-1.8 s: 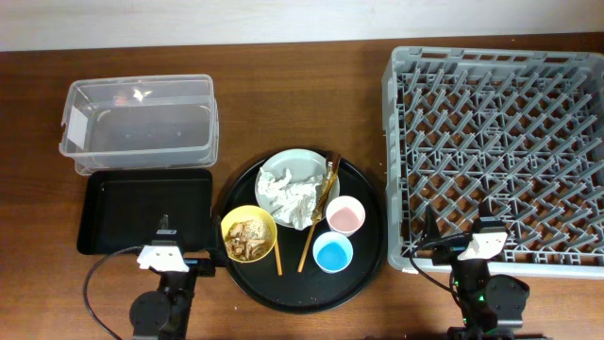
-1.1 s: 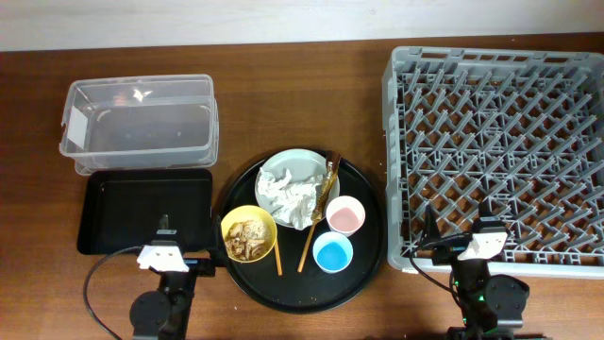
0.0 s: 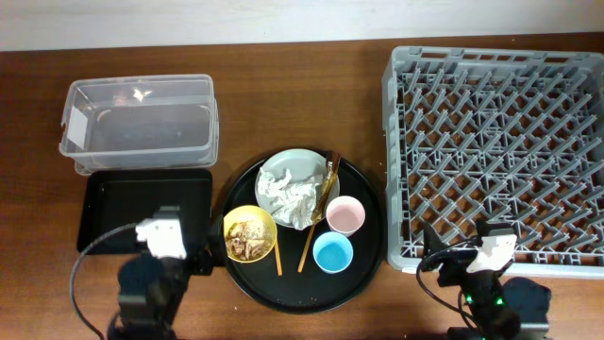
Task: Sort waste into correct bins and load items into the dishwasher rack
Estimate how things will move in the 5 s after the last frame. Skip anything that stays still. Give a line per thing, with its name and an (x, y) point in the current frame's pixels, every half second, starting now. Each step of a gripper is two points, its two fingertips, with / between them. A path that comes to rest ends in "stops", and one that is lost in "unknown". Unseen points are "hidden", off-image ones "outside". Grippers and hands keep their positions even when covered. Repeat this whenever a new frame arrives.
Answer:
gold snack wrapper: (327, 187) (327, 187) (327, 187) (327, 187) (328, 187) (213, 113) (198, 115) (197, 117) hidden (197, 118) (197, 118)
large crumpled white napkin: (297, 201) (297, 201) (297, 201) (297, 201) (299, 201) (304, 201) (304, 201) (304, 201) (279, 124) (204, 115) (180, 129)
robot's left gripper: (172, 217)/(221, 217) (182, 200)/(230, 197) (268, 164)/(304, 175) (315, 171)/(338, 183) (331, 181)/(331, 181) (214, 107)/(214, 107) (152, 98)/(180, 93) (280, 176)/(307, 185) (292, 155)/(292, 155) (158, 105)/(185, 100) (259, 185)/(284, 192)
robot's right gripper: (426, 224)/(475, 220) (427, 225)/(475, 231) (427, 226)/(475, 232) (427, 227)/(475, 233) stops

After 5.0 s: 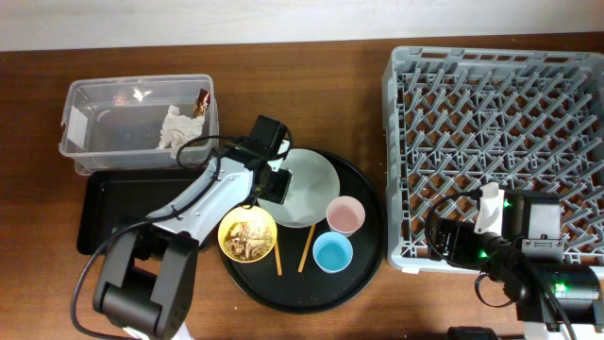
small crumpled white napkin: hidden (265, 152) hidden (129, 149) stops
yellow bowl: (248, 233) (248, 233) (248, 233) (248, 233) (225, 218) (202, 203) (183, 189) (176, 182) (168, 174) (210, 176) (263, 180)
food scraps: (247, 239) (247, 239) (247, 239) (247, 239) (222, 224) (197, 210) (177, 200) (174, 210) (170, 220) stops
robot's left gripper: (259, 185)/(284, 192) (250, 153)/(250, 153) (165, 121)/(191, 117) (267, 222)/(291, 229) (271, 250)/(272, 250) (263, 211)/(263, 211) (196, 185)/(196, 185) (166, 175)/(166, 175) (159, 168)/(159, 168) (198, 175)/(198, 175) (307, 187)/(308, 187)

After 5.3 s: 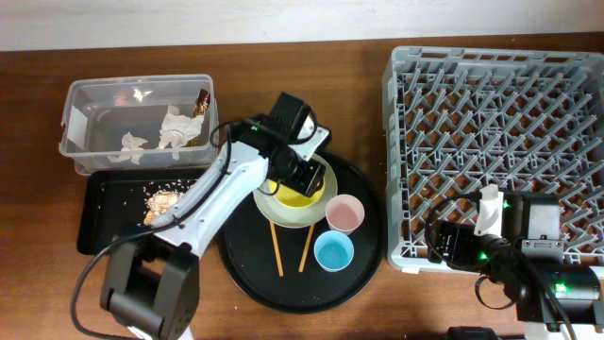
pink cup: (344, 213) (344, 215) (344, 216) (347, 203) (354, 167) (365, 142) (378, 156) (450, 160) (567, 170) (582, 189) (571, 193)
robot's left gripper: (302, 179)/(321, 188) (332, 216)/(337, 220) (330, 190)/(350, 203) (327, 212)/(333, 217) (316, 150)/(316, 150) (349, 140)/(349, 140) (356, 146)/(358, 146) (266, 171)/(286, 169) (244, 167)/(268, 167) (244, 167)/(268, 167) (265, 181)/(294, 184)
robot's right gripper: (427, 233)/(475, 240) (427, 233)/(475, 240) (427, 233)/(475, 240) (427, 234)/(475, 241) (431, 207)/(479, 214) (374, 173)/(386, 142) (376, 169)/(382, 149) (431, 170)/(450, 174) (589, 170)/outside (566, 166)/(594, 195) (483, 162)/(522, 181)

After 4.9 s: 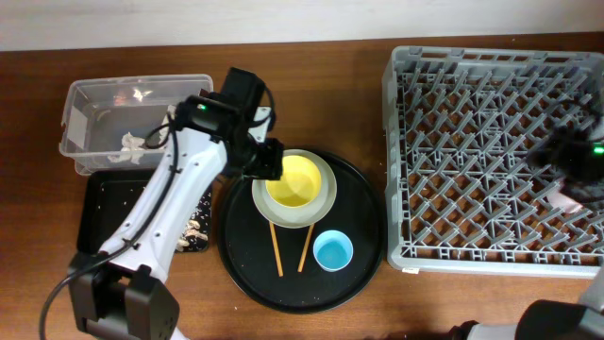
blue cup: (333, 250) (335, 229) (336, 208) (345, 173) (354, 136) (353, 133) (353, 130) (357, 130) (421, 139) (523, 158) (535, 180)
robot's left gripper: (253, 172)/(282, 173) (304, 237)/(331, 249) (322, 244)/(322, 244) (321, 133)/(321, 133) (334, 134)/(334, 134) (334, 129)/(334, 129) (336, 122)/(336, 122) (335, 120)/(337, 121) (268, 165)/(284, 163) (228, 172)/(245, 170) (227, 172)/(245, 170)
robot's right gripper: (523, 161)/(558, 188) (441, 169)/(484, 176) (439, 171)/(486, 179) (394, 143)/(423, 136) (366, 153)/(369, 130) (364, 150)/(365, 135) (357, 155)/(358, 134) (356, 153)/(361, 136) (413, 149)/(437, 145) (525, 160)/(555, 172) (517, 178)/(544, 191)

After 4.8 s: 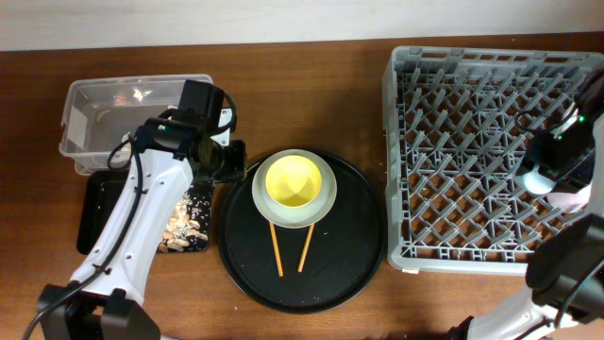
yellow bowl: (293, 181) (293, 181) (293, 181) (293, 181) (333, 146) (400, 86) (552, 86) hidden hidden (537, 124) (537, 124)
blue cup: (539, 177) (529, 185) hidden (525, 188) stops
robot's left gripper: (227, 172)/(245, 170) (227, 172)/(245, 170) (214, 180)/(240, 176) (165, 198)/(206, 183) (165, 198)/(206, 182) (165, 197)/(206, 181) (165, 194)/(206, 179) (165, 193)/(207, 178) (164, 194)/(208, 177) stops
robot's right gripper: (522, 175)/(548, 187) (504, 174)/(549, 197) (424, 143)/(470, 149) (308, 181)/(336, 177) (317, 181)/(318, 181) (396, 112)/(396, 112) outside (583, 125)/(584, 125) (504, 119)/(527, 126) (321, 180)/(344, 178) (337, 198)/(337, 198)

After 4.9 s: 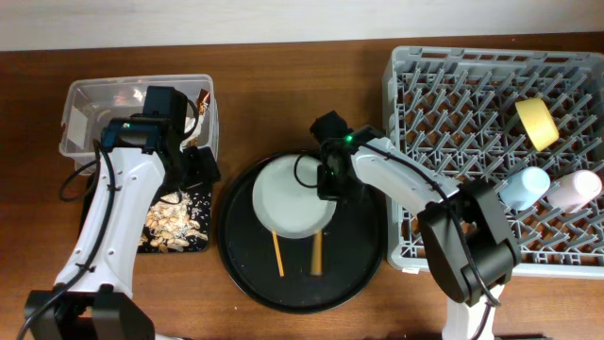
pale grey plate: (294, 196) hidden hidden hidden (494, 108) stops
wooden chopstick: (318, 223) (320, 222) (321, 222) (321, 222) (321, 222) (321, 222) (324, 223) (353, 214) (412, 165) hidden hidden
wooden chopstick: (273, 224) (288, 219) (301, 215) stops
robot's right gripper: (335, 196)/(336, 196) (472, 78)/(472, 78) (537, 90)/(537, 90) (540, 93)/(540, 93) (449, 94)/(492, 102) (312, 217)/(342, 211) (315, 223)/(338, 222) (348, 199)/(348, 199) (406, 174)/(407, 174) (336, 156)/(361, 150) (303, 229)/(326, 223)

